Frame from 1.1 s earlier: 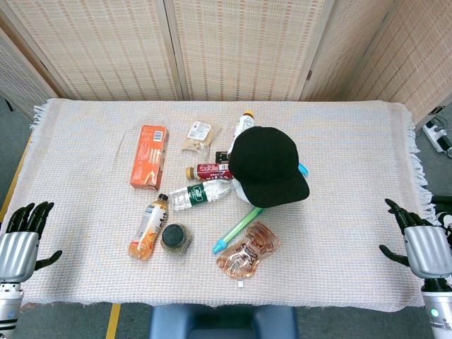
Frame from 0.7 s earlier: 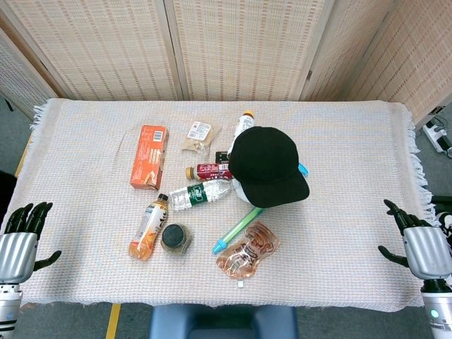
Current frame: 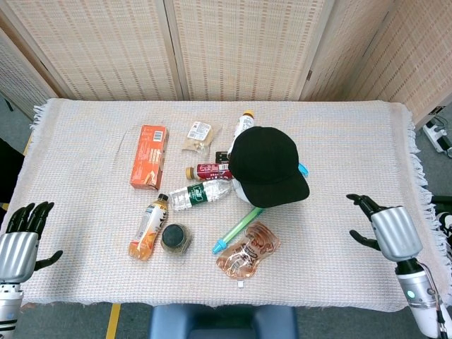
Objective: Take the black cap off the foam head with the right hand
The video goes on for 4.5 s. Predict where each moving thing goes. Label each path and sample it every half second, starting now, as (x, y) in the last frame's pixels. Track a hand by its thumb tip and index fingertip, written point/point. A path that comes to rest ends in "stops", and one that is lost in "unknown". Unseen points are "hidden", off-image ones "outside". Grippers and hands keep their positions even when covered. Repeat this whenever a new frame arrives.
black baseball cap: (268, 167) (267, 167) (265, 165) (264, 149) (283, 129) (313, 128) (328, 160) (326, 178) (321, 185) (320, 191)
left robot hand: (61, 252)/(53, 203) (61, 253)/(52, 204) (60, 253)/(51, 204) (63, 252)/(53, 203) (66, 252)/(58, 202) stops
right robot hand: (351, 232)/(347, 196) (307, 213)/(301, 185) (287, 200)/(282, 179) (287, 174)/(286, 158) (300, 147)/(300, 129) (322, 143)/(321, 120) (340, 173)/(335, 151) (333, 196)/(325, 174) (329, 206)/(326, 174) (338, 218)/(344, 172)

